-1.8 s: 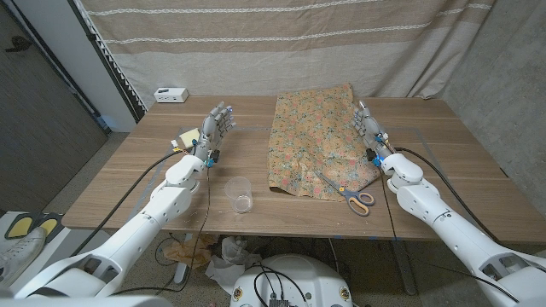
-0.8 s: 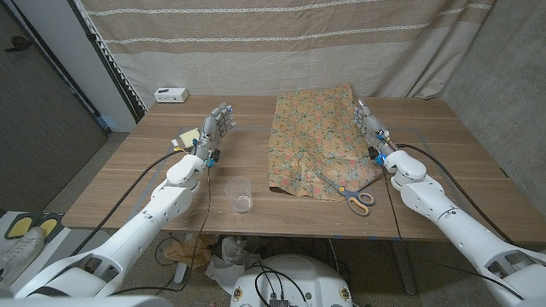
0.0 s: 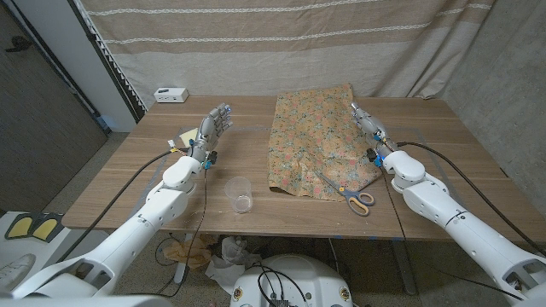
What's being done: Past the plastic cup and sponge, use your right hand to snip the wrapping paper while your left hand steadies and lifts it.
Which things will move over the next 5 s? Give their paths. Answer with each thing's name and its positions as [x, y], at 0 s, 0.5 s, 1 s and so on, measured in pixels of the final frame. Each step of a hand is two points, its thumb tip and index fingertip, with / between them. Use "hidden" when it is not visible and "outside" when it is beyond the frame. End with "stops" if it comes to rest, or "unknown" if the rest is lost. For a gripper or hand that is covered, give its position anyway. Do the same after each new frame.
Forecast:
right robot hand: [352, 103]/[352, 108] [350, 103]/[353, 107] [348, 107]/[352, 106] [346, 113]/[354, 109] [344, 118]/[355, 112] [342, 123]/[353, 115] [341, 127]/[352, 118] [339, 131]/[350, 120] [336, 135]/[347, 123] [332, 138]/[344, 126] [331, 143]/[344, 130]

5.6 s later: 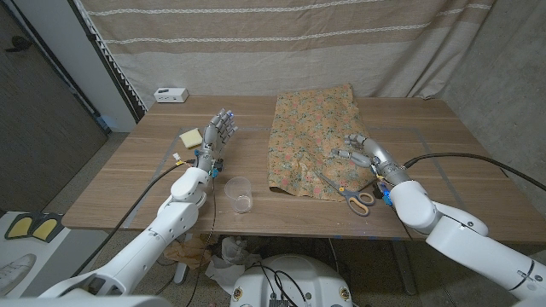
left robot hand: [224, 109]/[230, 112] [222, 110]/[229, 112] [220, 110]/[227, 113] [217, 111]/[225, 113] [216, 111]/[224, 113] stops
right robot hand: [332, 152]/[346, 137] [332, 154]/[346, 141] [331, 156]/[347, 145] [333, 160]/[347, 148] [336, 165]/[349, 152] [338, 168]/[351, 155] [338, 172]/[351, 158] [337, 176]/[350, 161] [336, 179]/[349, 163] [334, 182]/[348, 167] [334, 184]/[348, 170]

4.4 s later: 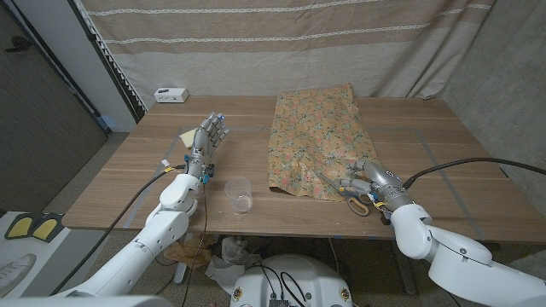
right robot hand: [334, 182]/[348, 166] [334, 184]/[348, 169] [335, 186]/[348, 171] [336, 189]/[347, 173] [337, 192]/[346, 176] [337, 194]/[346, 179] [338, 194]/[346, 180] stops

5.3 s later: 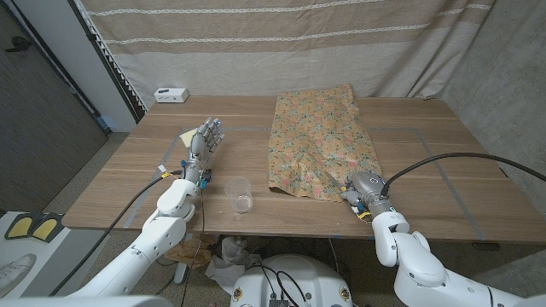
grey and orange scissors: [351, 196] [351, 197] [350, 196] [348, 188] [347, 179] [346, 171] [346, 163] [344, 153] [340, 143] [337, 135] [337, 126]
left robot hand: [209, 119]/[217, 120] [208, 119]/[216, 120] [208, 119]/[216, 120] [208, 119]/[216, 120] [209, 119]/[216, 121] [209, 117]/[217, 119] [210, 113]/[218, 115] [212, 109]/[219, 112] [210, 108]/[218, 111] [209, 105]/[217, 109] [211, 103]/[219, 107]
right robot hand: [340, 195]/[346, 182] [340, 194]/[346, 182] [340, 193]/[345, 180] [339, 187]/[345, 174] [340, 178]/[345, 166] [340, 170]/[344, 158] [338, 161]/[343, 150] [337, 151]/[341, 141] [334, 142]/[339, 131] [332, 133]/[335, 123] [332, 123]/[336, 113]

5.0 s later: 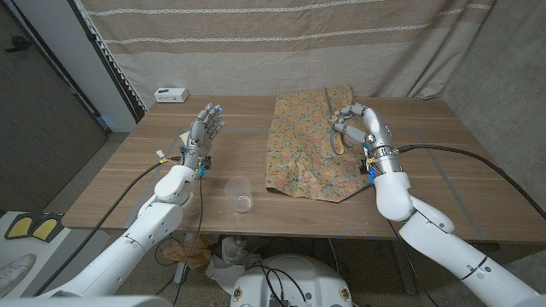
grey and orange scissors: [337, 126] [336, 117] [333, 110] [329, 106] [326, 103] [324, 101] [320, 98] [318, 96] [316, 95] stops
left robot hand: [211, 103]/[218, 107] [213, 103]/[222, 107] [216, 102]/[226, 105] [218, 101]/[227, 105] [220, 100]/[230, 103] [222, 98]/[233, 101] [225, 95]/[237, 98] [232, 92]/[245, 96] [239, 92]/[252, 96] [246, 96]/[257, 96] [252, 98]/[262, 96]
right robot hand: [332, 124]/[336, 113] [330, 112]/[336, 105] [329, 105]/[335, 98] [326, 100]/[332, 96] [324, 97]/[330, 94] [322, 95]/[328, 92] [320, 92]/[325, 89] [317, 90]/[322, 88] [315, 89]/[320, 87] stops

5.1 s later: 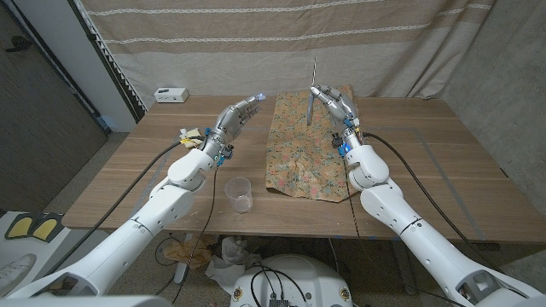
grey and orange scissors: [311, 95] [310, 94] [308, 93] [306, 94] [304, 94] [302, 94] [301, 95] [299, 96] [297, 96] stops
left robot hand: [253, 98]/[263, 96] [258, 100]/[267, 98] [263, 103]/[271, 100] [268, 105]/[276, 101] [272, 107]/[278, 101] [275, 109]/[280, 101] [278, 111]/[282, 103] [281, 113]/[285, 104] stops
right robot hand: [311, 88]/[317, 86] [310, 87]/[315, 86] [308, 87]/[313, 85] [306, 87]/[311, 85] [304, 87]/[309, 85] [302, 87]/[307, 85] [300, 88]/[305, 86] [299, 89]/[304, 86] [296, 90]/[302, 87] [294, 91]/[300, 88] [293, 92]/[299, 89]

